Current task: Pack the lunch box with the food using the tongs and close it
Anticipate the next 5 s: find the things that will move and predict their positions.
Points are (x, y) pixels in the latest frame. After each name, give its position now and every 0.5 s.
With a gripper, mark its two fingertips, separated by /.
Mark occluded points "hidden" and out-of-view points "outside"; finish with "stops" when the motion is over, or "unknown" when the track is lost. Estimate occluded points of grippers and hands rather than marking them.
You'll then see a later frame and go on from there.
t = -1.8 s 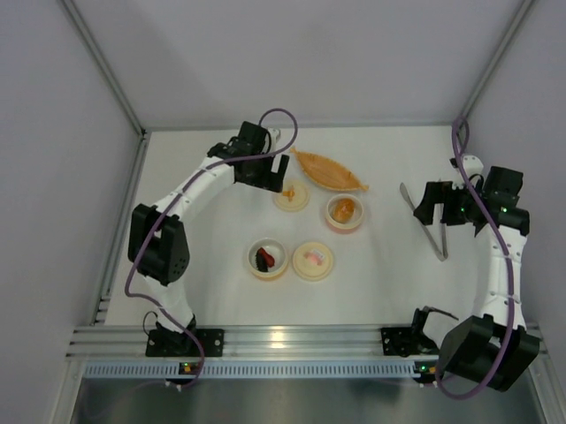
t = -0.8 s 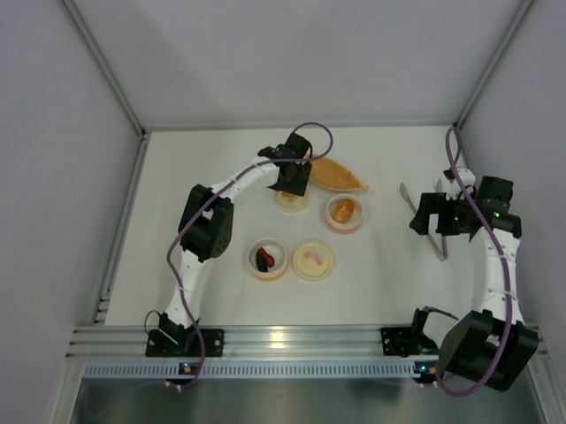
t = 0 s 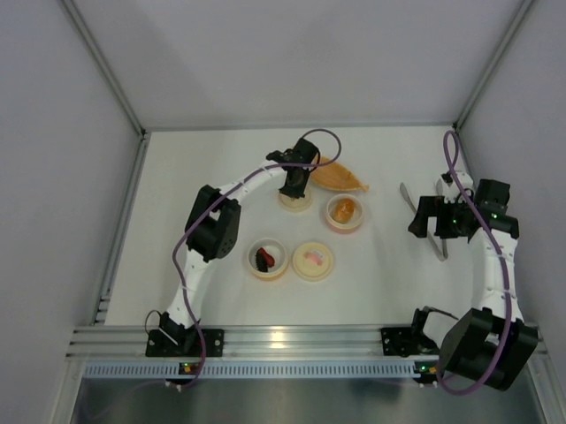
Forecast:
cream lid with orange handle: (294, 196) (289, 200) (288, 200) (287, 201) (274, 203) (253, 206) (241, 223) (247, 247) (260, 251) (265, 251) (267, 253)
robot's left gripper: (292, 196)/(293, 197) (286, 200)/(288, 200) (282, 200)/(291, 204) (283, 196)/(290, 199) (286, 198)/(286, 198) (249, 196)/(250, 196) (237, 229)/(237, 229) (243, 254)/(243, 254) (258, 249)/(259, 249) (263, 248)/(264, 248) (265, 249)/(265, 249)

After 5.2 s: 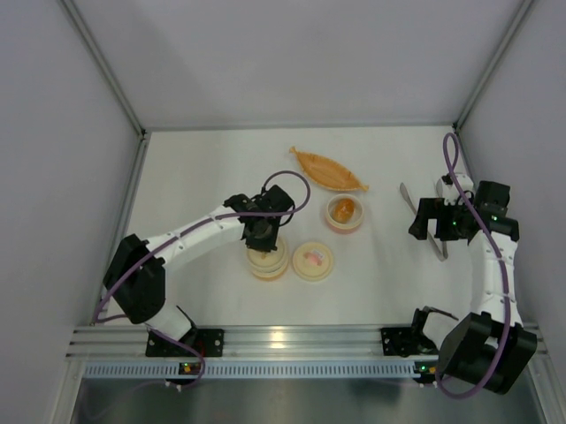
round yellow lunch container: (267, 259) (267, 259) (267, 256) (267, 250) stops
robot's left gripper: (265, 250)/(266, 250) (265, 253)/(266, 253) (265, 252)/(266, 252) (265, 244)/(266, 244) (266, 244)/(267, 244) (267, 241)/(268, 241) (267, 242)/(268, 242) (269, 241)/(269, 242) (269, 242)/(269, 243) (268, 241)/(269, 249) (266, 232)/(270, 254)

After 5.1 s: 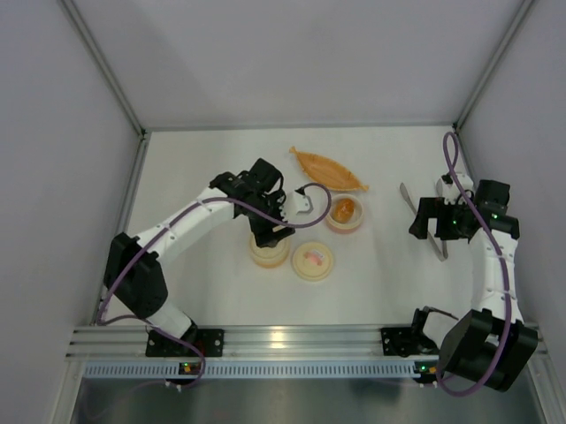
robot's left gripper: (269, 223)/(274, 246) (260, 225)/(260, 225) (261, 228)/(261, 228) (268, 247)/(268, 247) (272, 252)/(272, 252) (266, 226)/(266, 226) (267, 239)/(267, 239) (268, 248)/(268, 248) (273, 198)/(277, 203) (214, 198)/(239, 199) (210, 210)/(235, 209)
robot's right gripper: (410, 230)/(440, 229) (410, 228)/(439, 227) (410, 228)/(439, 228) (410, 228)/(439, 228) (410, 228)/(439, 228) (410, 228)/(439, 228) (410, 228)/(439, 228) (410, 229)/(439, 228) (393, 226)/(419, 219) (340, 246)/(359, 227) (315, 255)/(325, 239)

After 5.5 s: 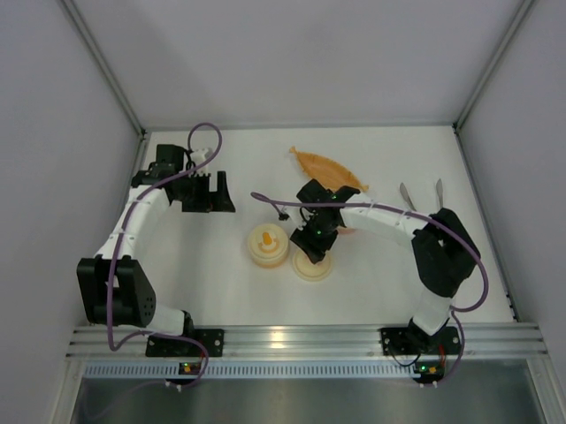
cream lid with pink handle: (313, 261) (313, 261) (313, 261) (315, 256) (320, 242) (345, 212) (347, 208) (349, 204) stops
robot's right gripper: (313, 261)/(320, 250) (315, 259)/(319, 253) (315, 261)/(318, 256) (313, 258)/(314, 257) (321, 240)/(321, 240) (352, 200)/(352, 200) (353, 195)/(353, 194) (351, 202)/(351, 201) (347, 198)/(347, 198) stops

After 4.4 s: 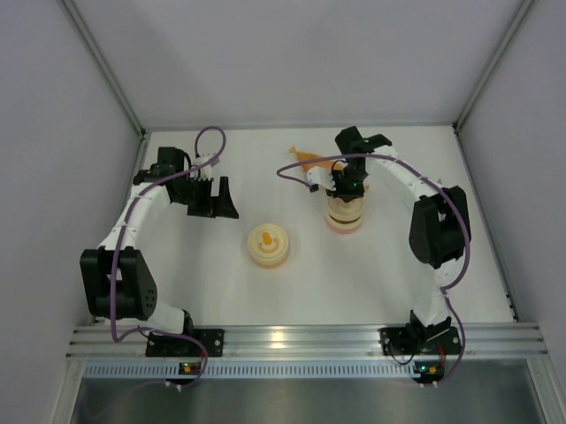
cream lid with pink handle: (345, 203) (345, 204) (344, 205) (345, 208) (345, 211) (344, 210) (343, 208) (342, 210) (341, 223) (334, 249) (328, 252)
round pink lunch container: (344, 214) (344, 214) (344, 214) (344, 214) (344, 214) (344, 213) (343, 212) (342, 214) (341, 227) (334, 253) (328, 256)
robot's right gripper: (345, 201)/(345, 201) (344, 201)/(344, 201) (345, 204)/(345, 203) (346, 203)/(346, 203) (346, 206)/(346, 206) (345, 203)/(345, 203) (344, 205)/(344, 205) (343, 204)/(343, 204) (345, 221)/(345, 221) (334, 250)/(334, 249) (326, 252)/(327, 251)

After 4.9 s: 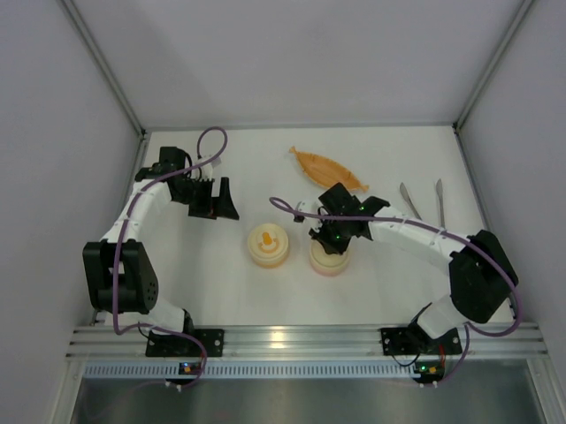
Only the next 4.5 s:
cream lid with pink handle: (329, 253) (319, 249) (310, 250) (311, 250) (314, 249) (320, 248) (326, 248) stops
round pink lunch container: (329, 256) (319, 253) (310, 254) (311, 253) (314, 252) (320, 252) (326, 252) stops
robot's right gripper: (328, 251)/(328, 251) (315, 248)/(316, 248) (302, 253)/(308, 248) (301, 256)/(309, 247) (304, 255)/(310, 246) (313, 251)/(318, 245) (320, 248)/(324, 245) (324, 248)/(327, 245) (327, 243)/(331, 241) (331, 233)/(332, 233)

